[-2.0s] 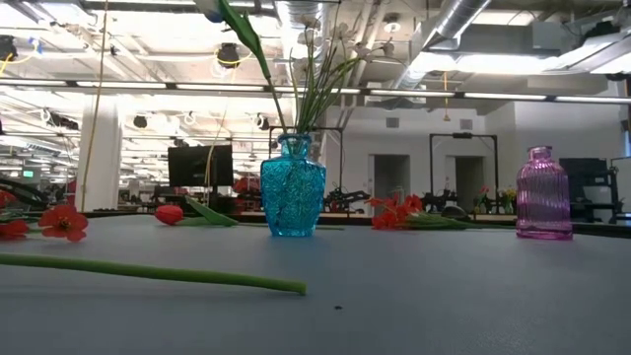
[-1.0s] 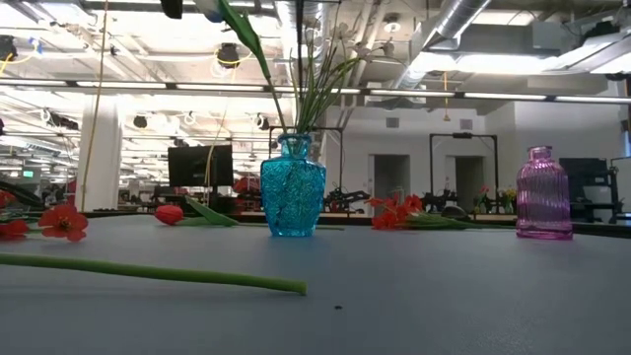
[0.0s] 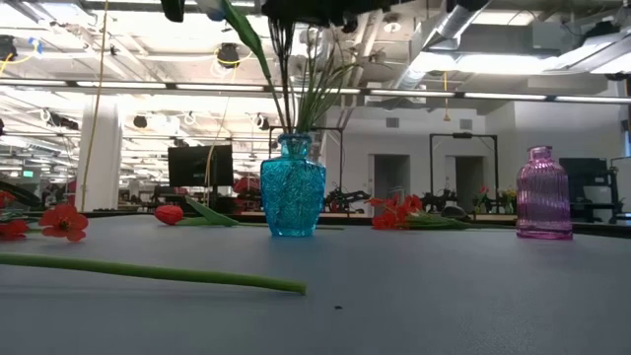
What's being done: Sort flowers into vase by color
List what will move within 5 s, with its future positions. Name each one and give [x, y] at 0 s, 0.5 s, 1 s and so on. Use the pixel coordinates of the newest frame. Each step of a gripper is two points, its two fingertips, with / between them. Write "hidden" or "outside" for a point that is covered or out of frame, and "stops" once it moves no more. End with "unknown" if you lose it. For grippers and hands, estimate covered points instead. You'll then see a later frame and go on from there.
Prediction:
white blossom bunch with grassy leaves: [283, 35] [288, 44] [287, 50] [285, 65] [282, 75] [277, 93] [275, 102] stops
robot's right gripper: [263, 11]/[265, 12] [271, 42]/[273, 43] [272, 55]/[274, 56] [269, 69]/[273, 70] [260, 65]/[278, 72] [283, 71]/[294, 81] [348, 6]/[346, 44] outside/[382, 19] outside/[383, 16] outside/[401, 15] outside/[416, 4]

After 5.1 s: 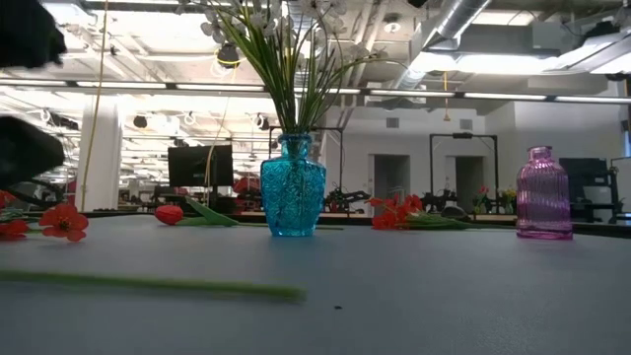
flower with thick green stem: [150, 284] [146, 293] [146, 289] [87, 121] [54, 17] hidden hidden hidden hidden hidden hidden
red blossom sprig: [35, 219] [35, 219] [35, 219] [52, 218] [59, 217] stops
robot's left gripper: outside outside outside [104, 110]/[104, 110] outside outside outside outside outside outside outside
robot's right gripper: outside/[412, 1] outside outside outside outside outside outside outside outside outside outside

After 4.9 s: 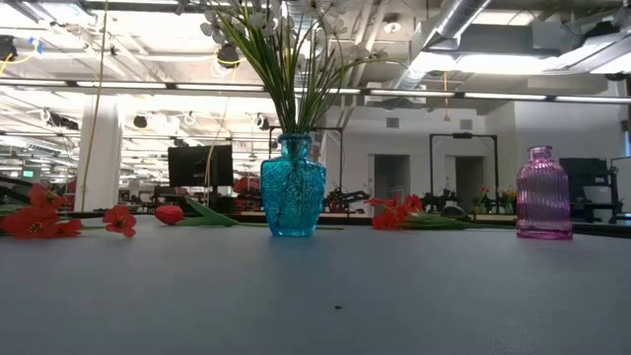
flower with thick green stem: hidden hidden hidden hidden hidden [299, 18] [299, 25] [299, 29] [299, 33] [298, 37] [297, 43]

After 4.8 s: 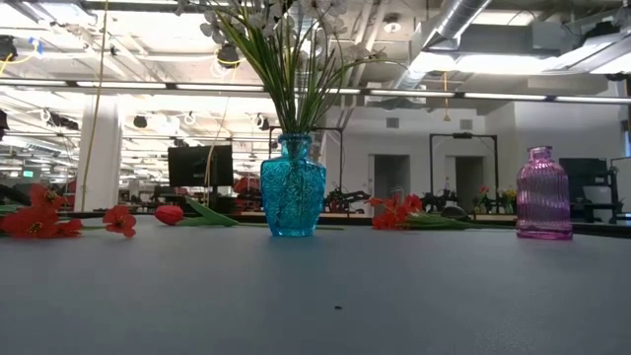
flower with thick green stem: [297, 39] [298, 47] [298, 53] [298, 59] [298, 64] [297, 73] [298, 72] [297, 71] [297, 75] [299, 83] [300, 89]
robot's left gripper: outside [320, 16]/[320, 16] [319, 10]/[319, 10] [315, 11]/[315, 11] [317, 39]/[317, 39] [316, 52]/[316, 52] [316, 48]/[316, 48] [314, 49]/[314, 49] [308, 45]/[308, 45] [314, 68]/[314, 68] [316, 72]/[316, 72]

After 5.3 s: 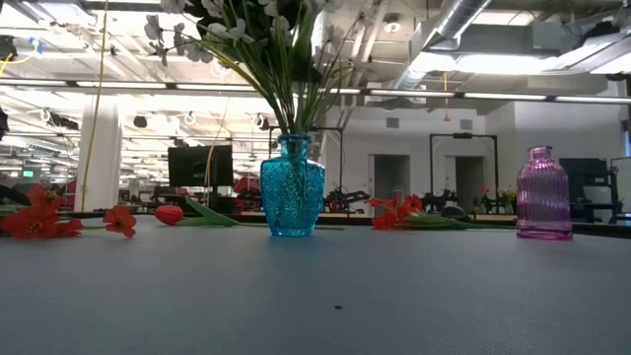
flower with thick green stem: [301, 92] [302, 98] [302, 101] stops
robot's left gripper: [318, 76]/[316, 74] [319, 80]/[314, 73] [321, 65]/[315, 58] [305, 60]/[299, 54] [304, 41]/[299, 37] [277, 18]/[273, 15] [229, 40]/[227, 34] [216, 33]/[215, 26] [216, 42]/[216, 33] [225, 32]/[225, 22] [232, 26]/[233, 16]

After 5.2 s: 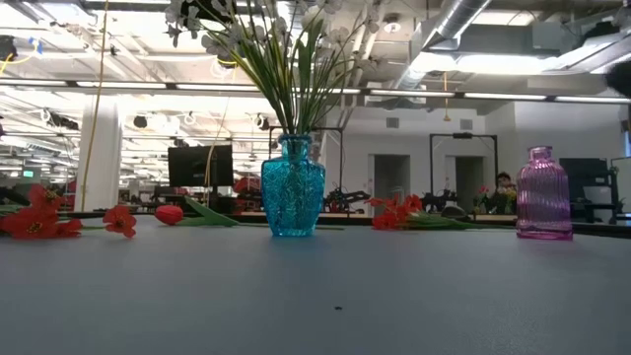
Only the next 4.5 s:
red tulip: hidden [554, 49] [522, 51] [517, 55] [513, 58] [511, 56] [509, 58] [506, 69] [505, 85] [507, 97]
robot's right gripper: outside outside [494, 7]/[494, 7] [500, 27]/[500, 27] [503, 34]/[503, 34] [502, 30]/[502, 30] [498, 26]/[498, 26] [496, 55]/[496, 55] [494, 86]/[498, 87] [504, 112]/[513, 121]

